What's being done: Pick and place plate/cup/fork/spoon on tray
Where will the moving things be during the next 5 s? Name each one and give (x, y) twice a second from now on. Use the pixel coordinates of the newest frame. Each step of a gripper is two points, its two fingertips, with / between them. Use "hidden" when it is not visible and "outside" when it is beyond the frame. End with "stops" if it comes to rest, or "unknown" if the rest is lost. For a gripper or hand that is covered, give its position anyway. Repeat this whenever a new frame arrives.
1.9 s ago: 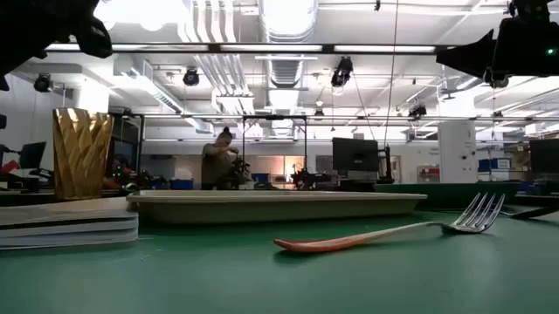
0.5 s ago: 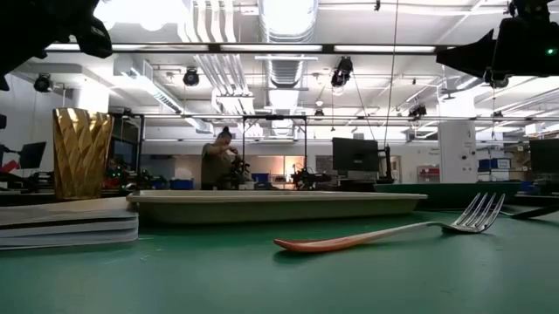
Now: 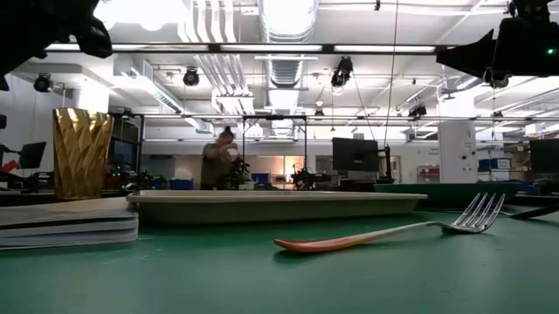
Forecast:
amber textured cup: (82, 157) (82, 157) (82, 157) (82, 157) (82, 157) (82, 157) (82, 157) (82, 157) (76, 155) (95, 143) (142, 131)
robot's left gripper: outside outside outside (129, 5)/(129, 4) (173, 52)/(173, 52) (123, 102)/(123, 102) (89, 96)/(89, 96) (84, 99)/(92, 99) (85, 114)/(89, 115) (107, 106)/(107, 107) (160, 88)/(160, 88)
robot's right gripper: (440, 59)/(441, 60) (440, 59)/(441, 60) (440, 57)/(441, 61) (442, 46)/(440, 55) (450, 14)/(447, 22) outside outside outside outside outside/(440, 1) (441, 0)/(440, 3)

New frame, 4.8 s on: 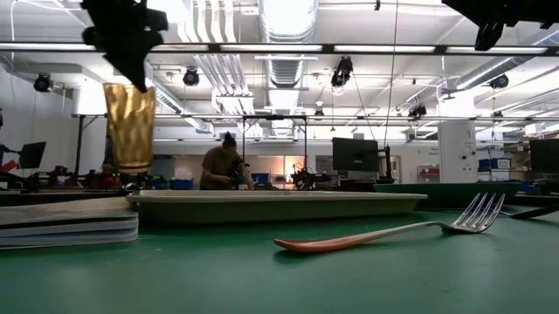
amber textured cup: (131, 127) (158, 137) (169, 151) (172, 158) stops
robot's left gripper: (144, 90)/(144, 90) (174, 97)/(174, 97) (186, 112)/(186, 112) (181, 118)/(186, 118) (179, 102)/(185, 101) (204, 40)/(207, 37) (197, 22)/(200, 18) (195, 29)/(198, 25) (191, 26)/(194, 22) stops
robot's right gripper: outside/(440, 1) (441, 0)/(440, 3) (440, 3)/(440, 5) (440, 4)/(439, 6) (440, 5)/(439, 8) (400, 50)/(401, 53) (378, 85)/(379, 87) (380, 122)/(382, 123) (391, 149)/(394, 150) (392, 171)/(403, 171) (396, 192)/(404, 190)

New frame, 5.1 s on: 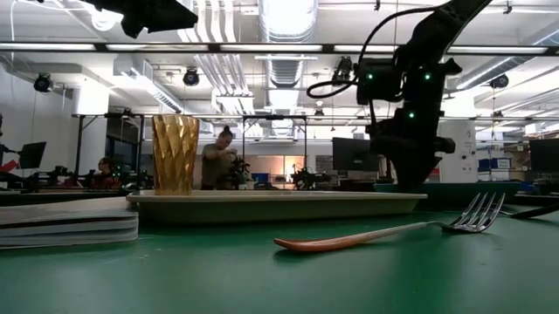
teal plate: (447, 195) (445, 187) (421, 162) (355, 132) (295, 143) (254, 160) (251, 182) (251, 184) stops
robot's right gripper: (397, 194)/(404, 193) (401, 185)/(401, 184) (378, 133)/(378, 133) (330, 102)/(330, 102) (288, 116)/(288, 116) (262, 151)/(262, 151) (262, 185)/(262, 185) (263, 188)/(260, 185) (300, 121)/(296, 127) (357, 67)/(347, 86) (374, 197)/(360, 197)

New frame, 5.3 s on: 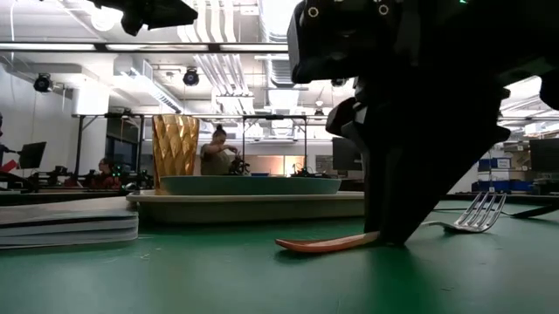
metal fork with orange handle: (395, 230) (392, 171) (368, 99) (364, 55) (363, 35) (358, 16) (366, 3) (362, 6) (352, 21) (340, 37) (319, 55)
robot's left gripper: (191, 19)/(194, 15) (191, 15)/(194, 11) outside outside outside outside outside outside (350, 33)/(360, 28) (341, 41)/(341, 41) (296, 63)/(296, 63)
robot's right gripper: (383, 252)/(373, 247) (350, 201)/(350, 201) (325, 84)/(324, 84) (336, 3)/(336, 3) outside outside outside outside outside outside (350, 2)/(349, 8)

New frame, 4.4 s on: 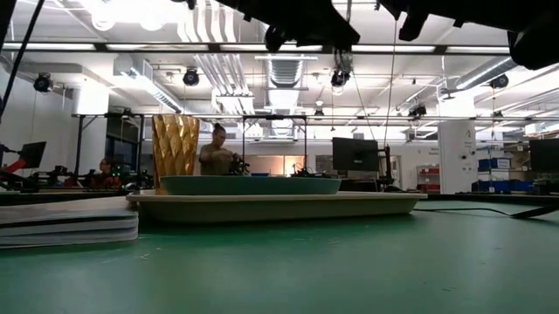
metal fork with orange handle: (344, 33) (323, 51) (302, 69) (290, 81) (291, 81) (290, 78) (287, 69) (278, 82) (269, 120) (260, 158) (255, 181)
robot's left gripper: (350, 36)/(350, 36) (299, 55)/(299, 55) (298, 80)/(298, 80) (288, 84)/(288, 84) (288, 84)/(288, 84) (283, 69)/(288, 56) outside outside outside outside outside
robot's right gripper: outside outside (319, 60)/(317, 52) (298, 98)/(296, 87) (295, 98)/(295, 98) (297, 99)/(297, 99) (296, 85)/(296, 85) (284, 89)/(284, 89) (274, 131)/(274, 131) (266, 175)/(266, 175) (257, 185)/(257, 185)

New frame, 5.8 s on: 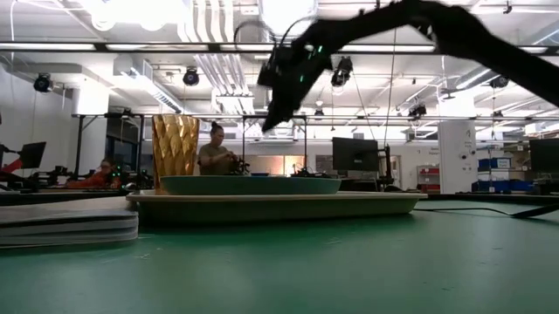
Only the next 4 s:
dark spoon: (496, 211) (496, 211) (496, 211) (496, 211) (496, 211) (502, 201) (449, 140) (375, 59) (342, 32)
robot's left gripper: outside outside outside outside outside outside outside outside (321, 25)/(329, 15)
robot's right gripper: (268, 126)/(267, 128) (310, 63)/(310, 68) (377, 90)/(380, 96) (448, 176)/(458, 181) (459, 216)/(464, 216) (467, 216)/(467, 216) (439, 143)/(439, 143) (359, 37)/(359, 37) (343, 10)/(343, 10)

